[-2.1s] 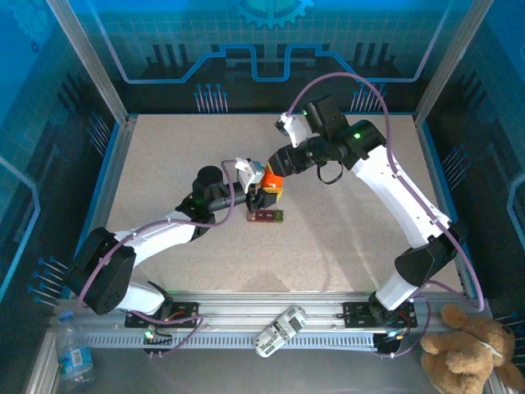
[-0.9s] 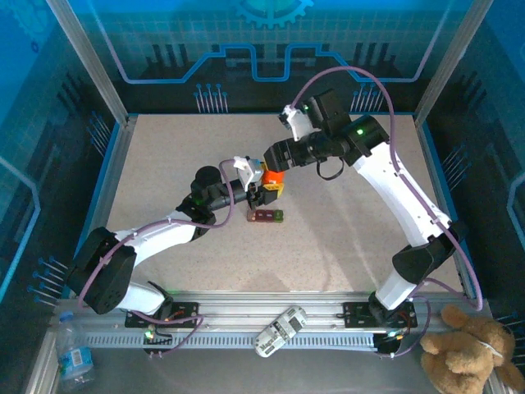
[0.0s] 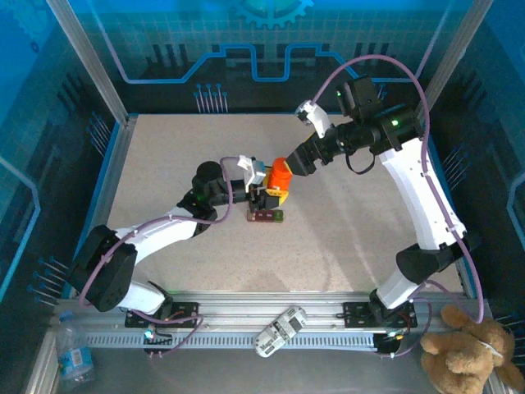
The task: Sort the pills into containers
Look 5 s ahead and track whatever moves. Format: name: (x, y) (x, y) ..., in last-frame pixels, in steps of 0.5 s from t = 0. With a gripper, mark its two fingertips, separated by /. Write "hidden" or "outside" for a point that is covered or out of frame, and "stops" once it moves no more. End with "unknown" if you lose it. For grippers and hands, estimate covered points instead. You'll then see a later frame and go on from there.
robot's right gripper: (286, 164)/(303, 147) (276, 174)/(290, 157) (278, 172)/(288, 160) (278, 173)/(286, 164) (272, 172)/(283, 168) (268, 160)/(286, 155) (283, 154)/(304, 143) (276, 176)/(293, 158) (275, 176)/(289, 161) (278, 174)/(287, 166) (272, 172)/(283, 169)

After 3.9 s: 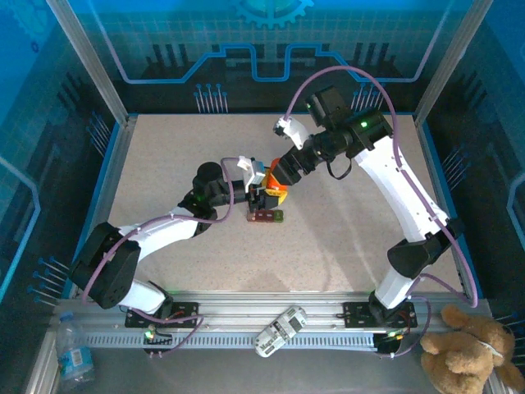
robot's left gripper: (282, 179)/(285, 193) (282, 180)/(285, 193) (275, 181)/(281, 193) (273, 176)/(280, 187) (278, 172)/(284, 185) (283, 181)/(286, 194) (284, 183)/(287, 196) (282, 183)/(286, 196) (272, 180)/(279, 191) (273, 171)/(280, 183) (277, 173)/(283, 186)
robot's right gripper: (275, 177)/(289, 161) (278, 174)/(287, 164) (273, 173)/(284, 170) (269, 166)/(283, 163) (285, 153)/(308, 147) (280, 174)/(296, 155) (277, 178)/(291, 161) (278, 176)/(287, 167) (270, 172)/(282, 168) (269, 166)/(288, 161) (293, 157)/(314, 147)

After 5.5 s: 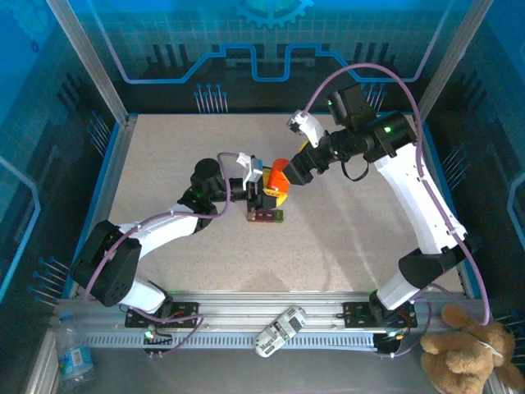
orange pill bottle: (279, 177) (278, 178) (276, 178) (270, 176) (270, 173) (275, 169) (278, 175) (279, 177) (275, 175) (272, 172) (270, 168)
robot's left gripper: (284, 181)/(285, 194) (283, 183)/(285, 196) (281, 183)/(284, 195) (270, 179)/(277, 191) (271, 172)/(279, 183) (276, 169)/(283, 182) (283, 178)/(286, 191) (284, 181)/(286, 194) (283, 180)/(285, 193) (270, 177)/(277, 188) (269, 168)/(277, 180)
robot's right gripper: (284, 174)/(299, 154) (279, 176)/(290, 162) (278, 175)/(286, 166) (268, 171)/(281, 168) (266, 163)/(282, 162) (286, 144)/(308, 142) (281, 170)/(297, 152) (277, 174)/(289, 159) (277, 172)/(285, 163) (266, 169)/(277, 165) (263, 162)/(279, 158)

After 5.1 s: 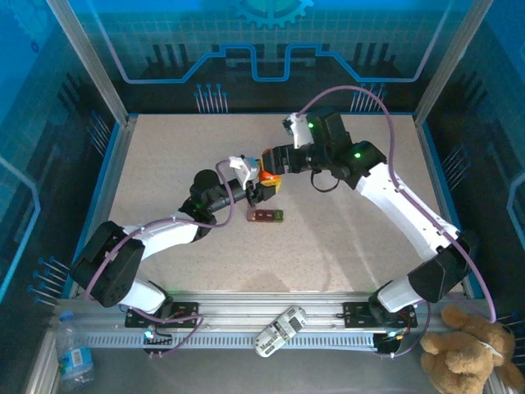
orange pill bottle: (270, 167) (273, 168) (277, 174) (277, 175) stops
robot's left gripper: (271, 167)/(278, 179) (275, 168)/(282, 181) (283, 178)/(286, 191) (283, 180)/(286, 193) (281, 180)/(284, 192) (275, 179)/(281, 190) (277, 173)/(284, 185) (282, 179)/(286, 192) (284, 181)/(286, 194) (283, 181)/(286, 194) (279, 183)/(284, 194)
robot's right gripper: (264, 162)/(282, 158) (289, 161)/(308, 146) (276, 175)/(291, 156) (275, 173)/(286, 160) (275, 172)/(284, 164) (271, 168)/(283, 166) (274, 162)/(297, 158) (281, 170)/(300, 153) (278, 174)/(293, 159) (278, 173)/(287, 163) (270, 172)/(282, 167)

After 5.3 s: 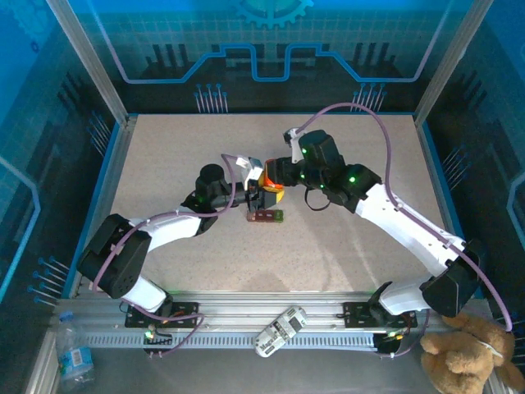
robot's right gripper: (269, 168)/(282, 165) (289, 172)/(307, 159) (277, 175)/(291, 157) (273, 180)/(287, 161) (275, 176)/(283, 167) (270, 170)/(281, 165) (266, 162)/(284, 158) (286, 167)/(305, 152) (277, 176)/(293, 158) (277, 179)/(289, 164) (277, 175)/(286, 168)

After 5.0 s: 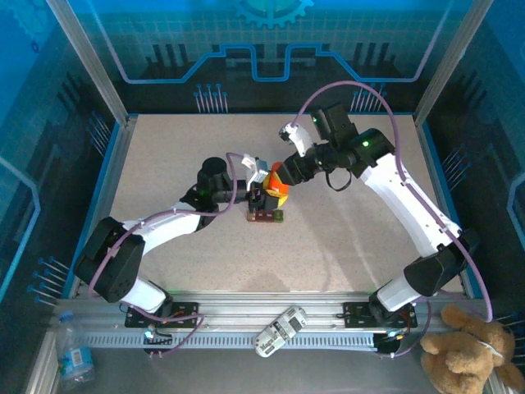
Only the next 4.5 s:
orange pill bottle: (279, 180) (276, 175) (275, 170) (276, 173) (275, 175) (275, 176) (275, 176) (275, 179) (274, 183) (273, 173)
robot's left gripper: (283, 183)/(286, 195) (277, 177)/(285, 188) (277, 171)/(283, 183) (282, 177)/(283, 190) (281, 180)/(282, 193) (281, 181)/(282, 193) (281, 181)/(282, 194) (280, 180)/(282, 192) (275, 183)/(282, 194) (275, 171)/(282, 183)
robot's right gripper: (277, 176)/(286, 168) (272, 167)/(284, 164) (292, 155)/(312, 150) (273, 171)/(290, 155) (276, 173)/(289, 158) (275, 173)/(287, 160) (274, 173)/(286, 161) (273, 172)/(282, 164) (271, 175)/(283, 173) (287, 164)/(309, 159)

